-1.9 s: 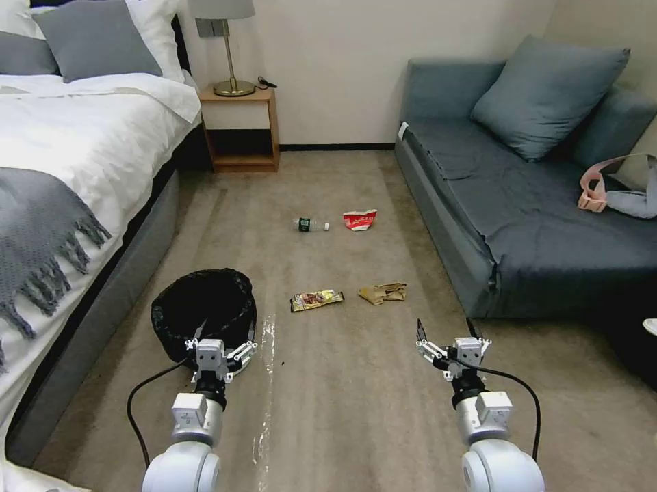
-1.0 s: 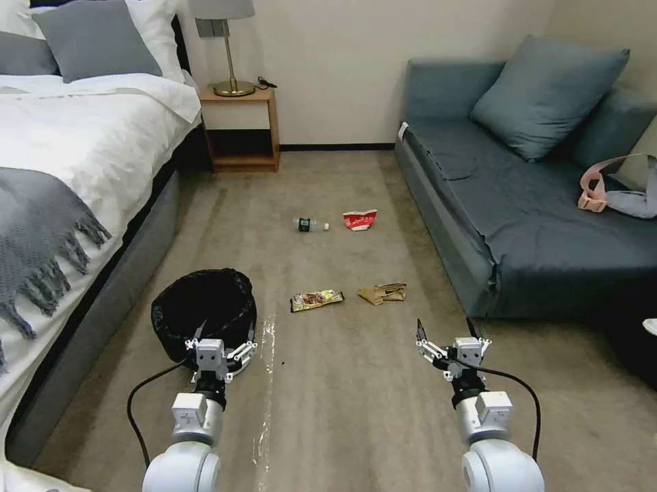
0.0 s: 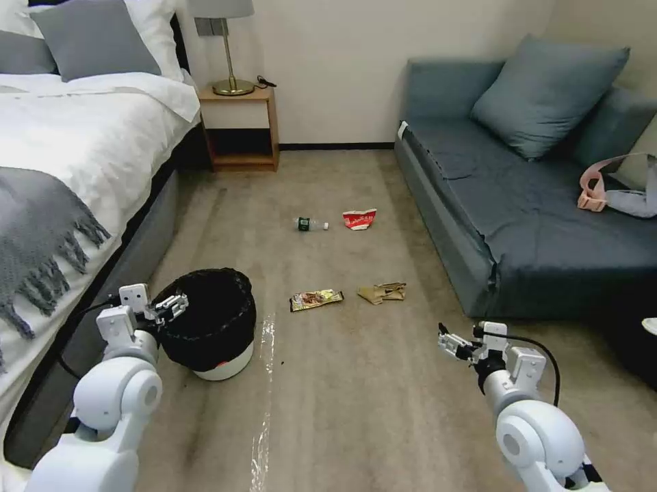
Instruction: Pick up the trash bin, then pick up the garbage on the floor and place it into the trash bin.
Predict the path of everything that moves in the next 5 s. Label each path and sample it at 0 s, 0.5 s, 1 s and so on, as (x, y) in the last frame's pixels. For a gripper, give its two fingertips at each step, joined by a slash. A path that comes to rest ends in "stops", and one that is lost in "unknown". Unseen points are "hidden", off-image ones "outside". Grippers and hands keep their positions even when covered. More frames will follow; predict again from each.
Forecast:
trash bin with black liner: (204, 323) (204, 323) (204, 323) (204, 323) (204, 323) (204, 323) (196, 326) (163, 329) (169, 319) (184, 320) (190, 325)
yellow snack wrapper: (316, 300) (316, 300) (316, 300) (316, 300) (316, 300) (316, 300) (316, 300) (316, 300) (316, 300) (316, 300) (317, 318)
crumpled brown paper: (383, 293) (383, 293) (383, 293) (383, 293) (383, 293) (383, 293) (383, 293) (383, 293) (383, 293) (383, 293) (388, 311)
robot's left gripper: (131, 300)/(180, 290) (112, 300)/(164, 288) (109, 308)/(157, 297) (127, 327)/(171, 320) (137, 326)/(177, 320) (151, 325)/(168, 323) (152, 327)/(158, 326) (114, 306)/(117, 306) (115, 302)/(118, 301) (132, 303)/(135, 303) (136, 309)/(138, 309)
robot's right gripper: (487, 332)/(442, 325) (499, 314)/(453, 312) (501, 322)/(456, 320) (501, 322)/(456, 320) (497, 324)/(453, 321) (499, 314)/(455, 310) (492, 318)/(448, 315) (482, 332)/(440, 327) (461, 337)/(421, 333) (448, 330)/(410, 327) (439, 332)/(401, 330)

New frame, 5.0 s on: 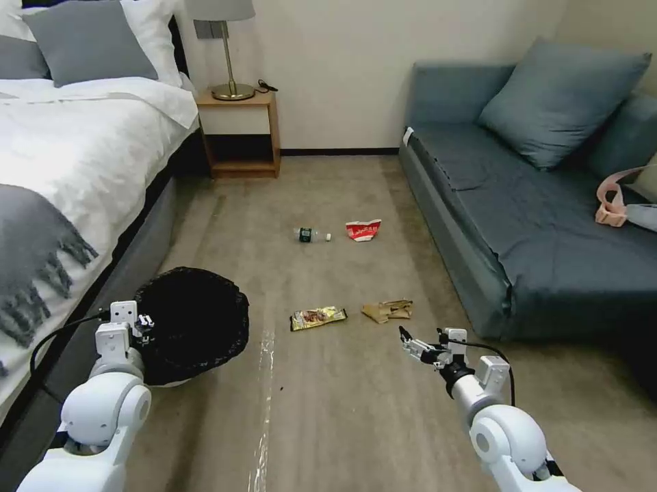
yellow snack wrapper: (317, 318) (316, 334) (315, 358) (314, 385) (313, 408) (313, 420) stops
crumpled brown paper: (388, 311) (390, 327) (394, 350) (397, 376) (401, 398) (403, 409) (403, 409) (403, 409) (403, 409) hidden hidden
clear plastic bottle with green label: (311, 236) (311, 245) (310, 258) (308, 273) (307, 285) (307, 292) stops
red and white wrapper: (363, 230) (364, 240) (366, 252) (367, 267) (369, 279) (370, 285) stops
robot's right gripper: (439, 332)/(401, 330) (439, 336)/(402, 333) (436, 339)/(399, 337) (432, 342)/(395, 341) (429, 345)/(392, 344) (420, 336)/(384, 342) (393, 338)/(365, 358) (345, 366)/(328, 396) (329, 388)/(314, 420) (335, 401)/(320, 433) (336, 407)/(322, 436)

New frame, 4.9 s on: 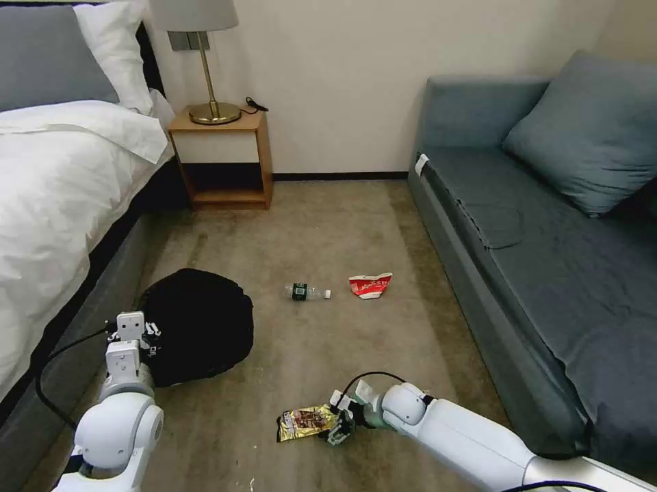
trash bin with black liner: (195, 327) (194, 326) (195, 324) (196, 322) (210, 318) (219, 319) (224, 322) (214, 322) (204, 321) (179, 323) (164, 310)
yellow snack wrapper: (313, 420) (307, 415) (306, 368) (304, 320) (235, 272) (214, 297) (233, 313) (216, 339) (206, 344) (179, 347) (165, 333)
robot's left gripper: (140, 314)/(142, 314) (141, 314)/(143, 313) (140, 313)/(142, 313) (140, 312)/(142, 312) (156, 305)/(158, 305) (166, 307)/(168, 306) (171, 309)/(173, 309) (160, 310)/(163, 309) (152, 310)/(155, 310) (126, 307)/(129, 307) (111, 296)/(113, 296)
robot's right gripper: (336, 405)/(322, 436) (332, 409)/(325, 423) (330, 415)/(330, 415) (320, 359)/(320, 359) (246, 313)/(246, 313) (229, 333)/(229, 334) (248, 334)/(242, 343) (307, 321)/(291, 349) (375, 374)/(358, 404) (385, 375)/(368, 403) (393, 393)/(378, 425)

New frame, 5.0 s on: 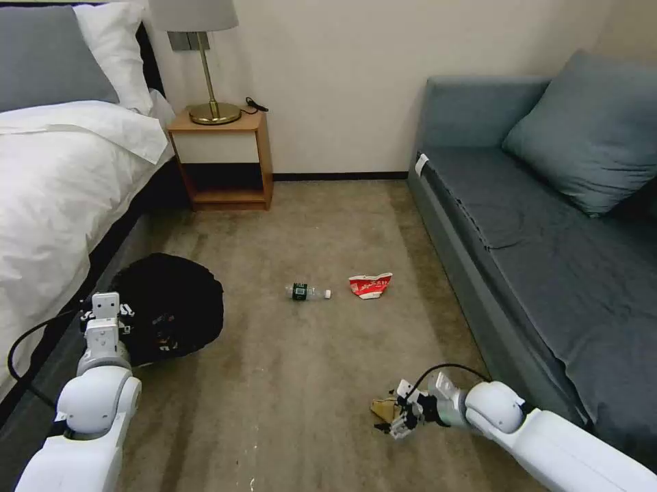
trash bin with black liner: (164, 310) (169, 310) (174, 310) (179, 311) (182, 313) (189, 316) (202, 317) (219, 319) (226, 319) (220, 322) (211, 324)
yellow snack wrapper: (165, 333) (170, 333) (175, 333) (180, 333) (183, 336) (189, 340) (202, 342) (219, 345) (226, 346) (221, 349) (213, 351)
crumpled brown paper: (403, 409) (403, 409) (403, 409) (403, 409) (400, 408) (376, 355) (279, 317) (235, 306) (234, 310) (229, 332) (220, 346)
robot's left gripper: (111, 296)/(113, 296) (120, 298)/(123, 298) (122, 299)/(124, 298) (126, 298)/(128, 298) (128, 300)/(131, 300) (137, 304)/(140, 304) (157, 303)/(159, 303) (176, 304)/(178, 304) (182, 303)/(184, 303) (171, 309)/(173, 309) (162, 310)/(164, 310)
robot's right gripper: (393, 393)/(378, 425) (399, 399)/(385, 431) (406, 403)/(391, 433) (407, 407)/(399, 424) (403, 414)/(402, 415) (375, 357)/(375, 357) (282, 300)/(282, 300) (235, 312)/(235, 312) (249, 305)/(240, 317) (277, 292)/(255, 317) (355, 286)/(329, 305)

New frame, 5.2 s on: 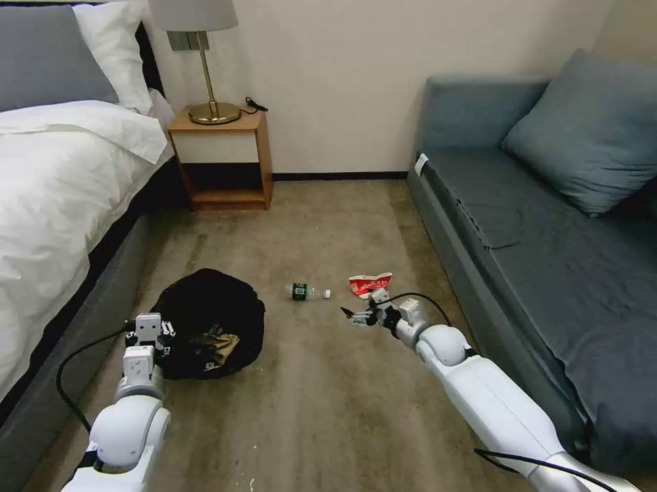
clear plastic bottle with green label: (307, 292) (306, 294) (307, 306) (307, 320) (306, 334) (306, 348) (305, 363) (303, 379) (303, 389) stops
red and white wrapper: (370, 285) (370, 287) (373, 299) (374, 312) (376, 326) (377, 339) (381, 355) (384, 370) (386, 379) stops
robot's right gripper: (374, 293)/(348, 311) (374, 297)/(348, 315) (367, 299)/(343, 318) (361, 300)/(336, 318) (361, 300)/(336, 319) (344, 299)/(319, 320) (324, 311)/(300, 334) (302, 334)/(281, 363) (298, 348)/(279, 380) (299, 364)/(289, 399) (300, 387)/(291, 421)

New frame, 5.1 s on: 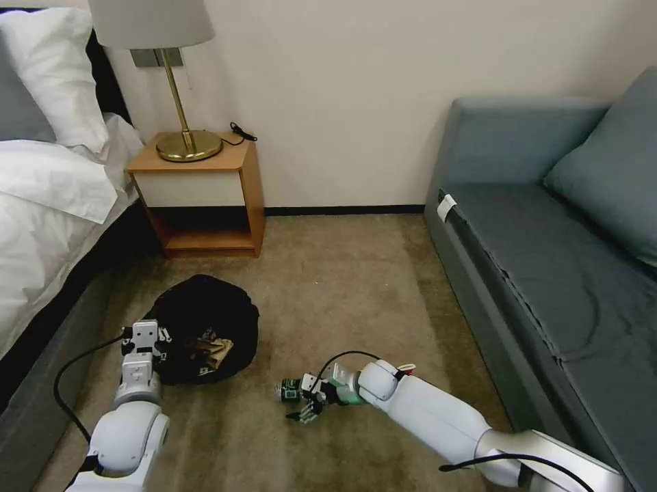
trash bin with black liner: (201, 330) (195, 332) (188, 334) (182, 336) (183, 336) (184, 336) (186, 335) (188, 335) (191, 334) (193, 333) (209, 328)
yellow snack wrapper: (205, 355) (199, 357) (194, 359) (188, 361) (189, 360) (190, 360) (191, 360) (193, 359) (196, 358) (198, 358) (214, 352)
crumpled brown paper: (212, 351) (207, 352) (201, 354) (195, 356) (196, 355) (198, 355) (199, 355) (202, 354) (204, 353) (206, 353) (222, 347)
clear plastic bottle with green label: (302, 390) (306, 366) (311, 342) (315, 318) (316, 319) stops
red and white wrapper: (386, 379) (386, 379) (386, 379) (386, 379) (386, 379) (386, 379) (386, 379) (373, 363) (360, 347) (347, 331) (276, 308)
robot's left gripper: (153, 317)/(155, 317) (150, 320)/(152, 320) (141, 323)/(143, 322) (132, 324)/(135, 324) (132, 322)/(134, 322) (134, 321)/(137, 321) (137, 324)/(139, 323) (141, 323)/(143, 323) (140, 323)/(142, 323) (147, 320)/(149, 320) (165, 311)/(167, 311)
robot's right gripper: (299, 386)/(290, 416) (300, 392)/(296, 403) (304, 398)/(303, 398) (297, 396)/(297, 396) (306, 376)/(306, 376) (355, 358)/(348, 373) (375, 357)/(363, 386) (381, 362)/(372, 383) (374, 371)/(371, 377) (336, 323)/(336, 323) (262, 288)/(262, 288)

